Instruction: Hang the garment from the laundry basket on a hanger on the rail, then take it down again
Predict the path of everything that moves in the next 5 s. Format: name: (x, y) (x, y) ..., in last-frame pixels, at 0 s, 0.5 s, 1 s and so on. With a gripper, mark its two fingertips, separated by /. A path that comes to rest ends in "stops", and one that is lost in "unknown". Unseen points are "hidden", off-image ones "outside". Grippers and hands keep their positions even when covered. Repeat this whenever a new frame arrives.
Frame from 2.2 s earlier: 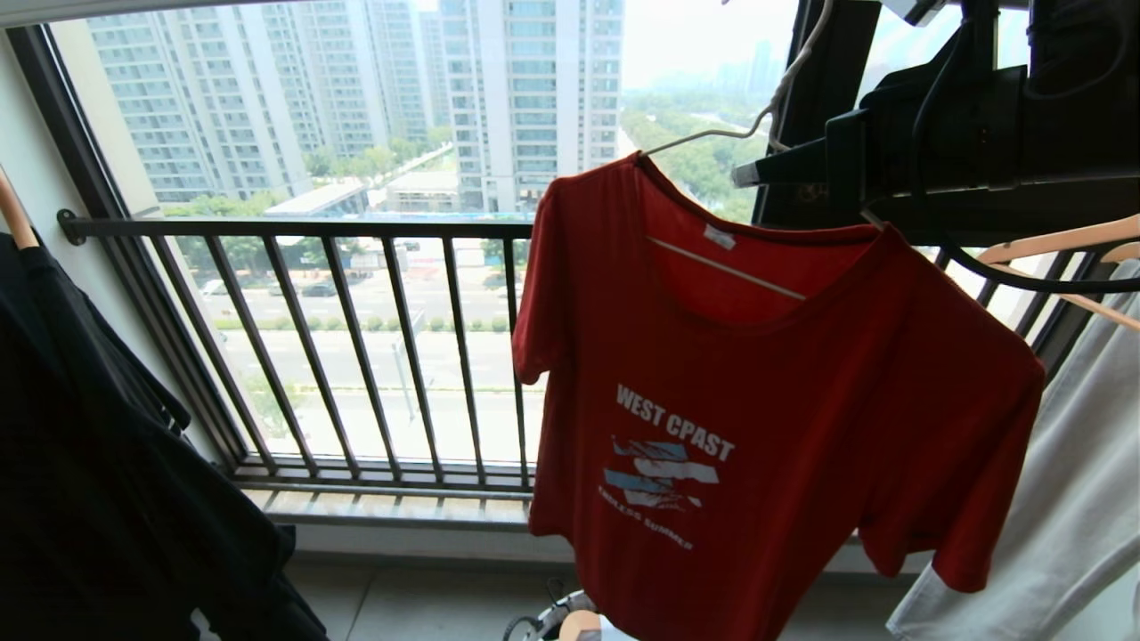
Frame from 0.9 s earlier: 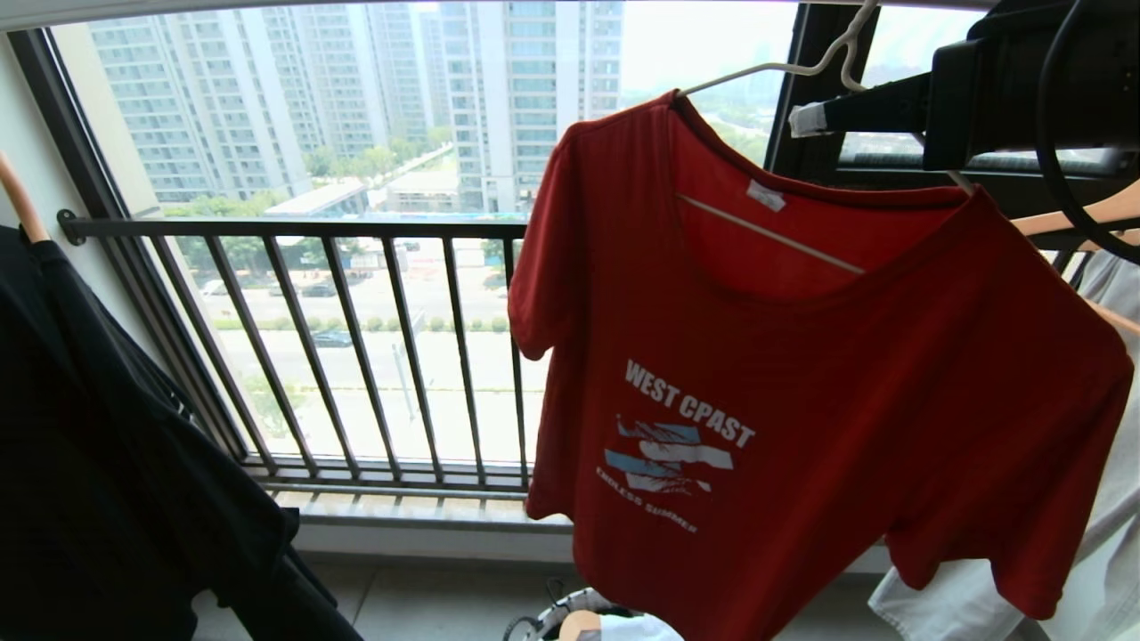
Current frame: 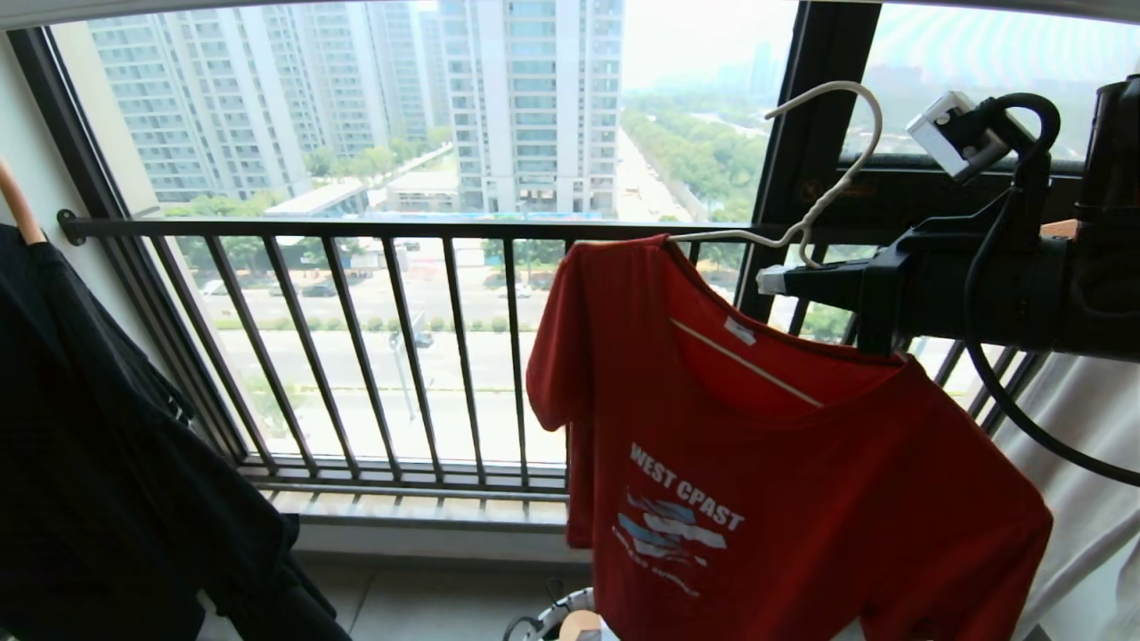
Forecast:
red printed T-shirt: (775, 488) (763, 475) (763, 498) (756, 506) (743, 510) (729, 517) (717, 525) (725, 527) (720, 524) (717, 524) (710, 519)
white wire hanger: (807, 312) (800, 317) (788, 345) (775, 358) (750, 364) (737, 367) (726, 369) stops
robot's left gripper: outside outside outside (274, 424)/(277, 426) (554, 379)/(570, 382) (557, 366)/(627, 373) (517, 335)/(609, 343) (513, 332)/(612, 339) (489, 322)/(590, 330) (497, 320)/(566, 326) (528, 298)/(533, 298)
robot's right gripper: (766, 282)/(769, 280) (765, 284)/(768, 283) (749, 309)/(752, 307) (739, 319)/(742, 317) (716, 326)/(719, 324) (690, 336)/(693, 334) stops

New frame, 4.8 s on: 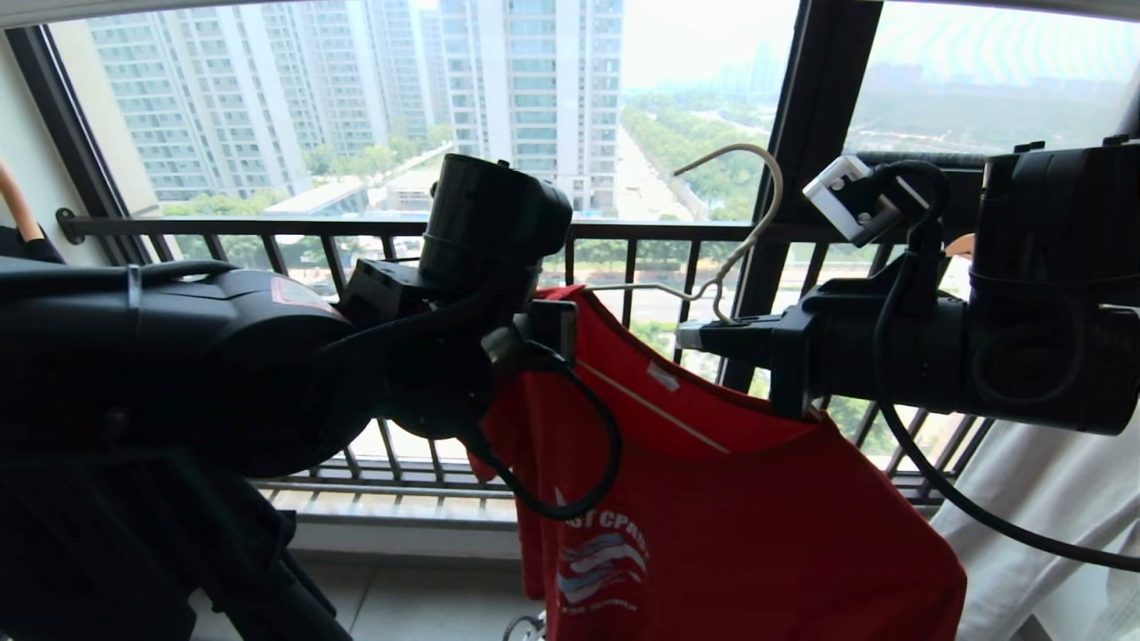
red printed T-shirt: (716, 524) (701, 512) (686, 500) (676, 490) (668, 481) (680, 494) (685, 506) (678, 515) (645, 529) (605, 544) (565, 559)
white wire hanger: (723, 365) (720, 367) (716, 369) (713, 370) (711, 369) (712, 366) (706, 347) (689, 301) (691, 287) (698, 280) (705, 273)
robot's left gripper: (517, 312)/(541, 313) (492, 280)/(497, 280) (492, 280)/(496, 280) (493, 272)/(497, 271) (472, 270)/(474, 268) (474, 288)/(477, 287) (499, 315)/(502, 314) (520, 326)/(523, 325) (551, 336)/(554, 336) (591, 386)/(595, 386) (590, 402)/(594, 402)
robot's right gripper: (683, 337)/(686, 335) (686, 336)/(689, 334) (684, 340)/(687, 338) (683, 340)/(687, 338) (684, 339)/(687, 338) (686, 338)/(689, 336) (688, 321)/(691, 319) (676, 278)/(679, 278) (674, 249)/(677, 249) (690, 209)/(693, 210) (688, 227)/(691, 227)

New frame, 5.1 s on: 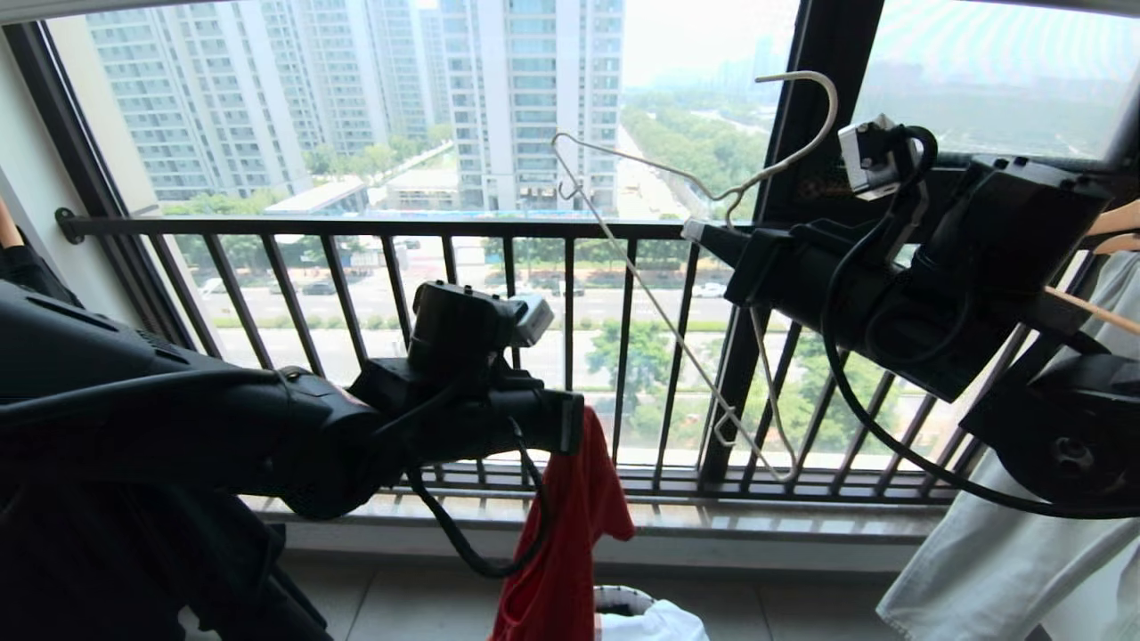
red printed T-shirt: (559, 561) (561, 574) (563, 588) (566, 598) (578, 610) (593, 627) stops
white wire hanger: (705, 272) (713, 278) (721, 283) (728, 285) (729, 284) (732, 280) (747, 260) (762, 241) (768, 223) (764, 208) (761, 193)
robot's left gripper: (590, 406)/(593, 406) (592, 422)/(595, 423) (577, 466)/(580, 468) (572, 494)/(575, 496) (555, 494)/(586, 514) (540, 474)/(581, 504) (561, 409)/(563, 411) (510, 309)/(513, 310) (475, 250)/(479, 251) (450, 223)/(454, 223) (412, 192)/(416, 193)
robot's right gripper: (687, 233)/(691, 233) (687, 279)/(690, 278) (706, 268)/(710, 267) (718, 253)/(722, 252) (720, 253)/(723, 252) (713, 263)/(717, 262) (702, 277)/(706, 275) (715, 243)/(719, 241) (775, 168)/(780, 166) (756, 149)/(761, 147) (734, 156)/(739, 154)

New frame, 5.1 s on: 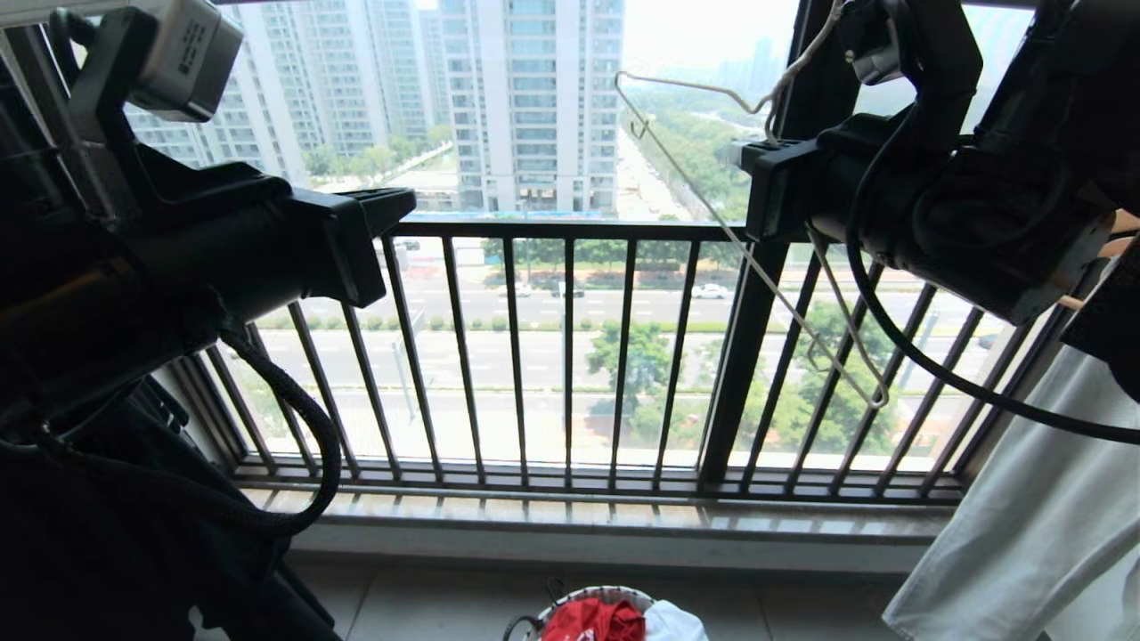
white wire hanger: (761, 191) (759, 194) (757, 197) (756, 201) (762, 211) (765, 219) (761, 226) (757, 233) (749, 239) (747, 243) (729, 240)
robot's left gripper: (409, 190)/(413, 190) (402, 183)/(406, 183) (392, 177)/(396, 177) (386, 172)/(390, 173) (389, 210)/(393, 211) (293, 293)/(297, 294) outside outside outside outside outside
robot's right gripper: (736, 155)/(741, 154) (731, 156)/(737, 155) (718, 177)/(723, 175) (711, 180)/(754, 161) (857, 157)/(945, 130) outside outside outside outside outside outside

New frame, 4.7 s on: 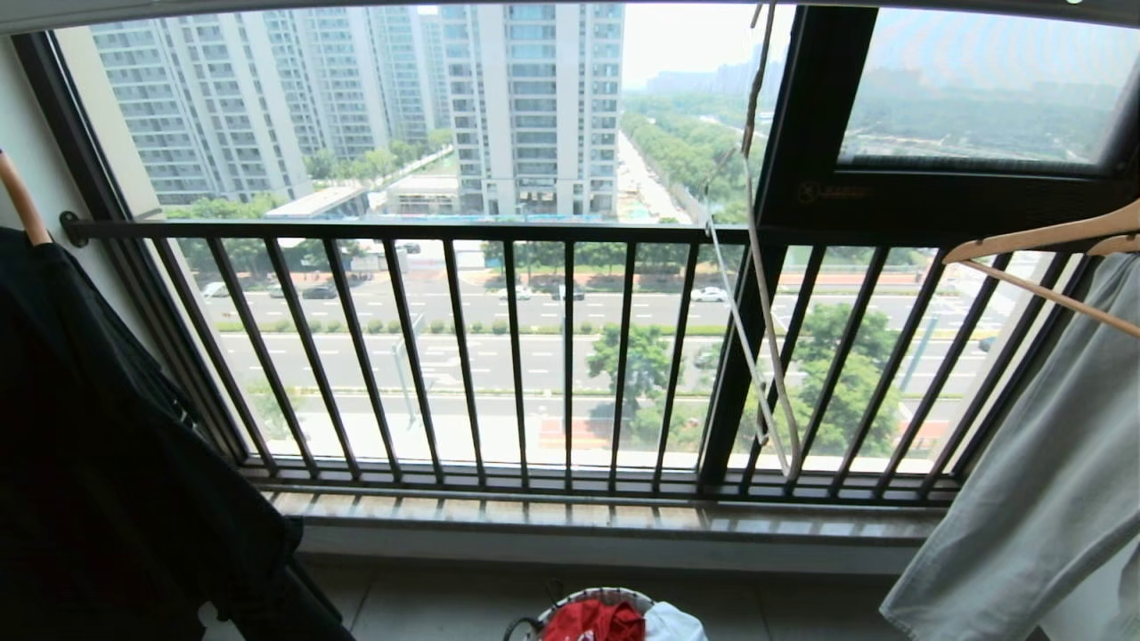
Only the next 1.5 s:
white wire hanger: (752, 244) (717, 237) (694, 229) (677, 221)

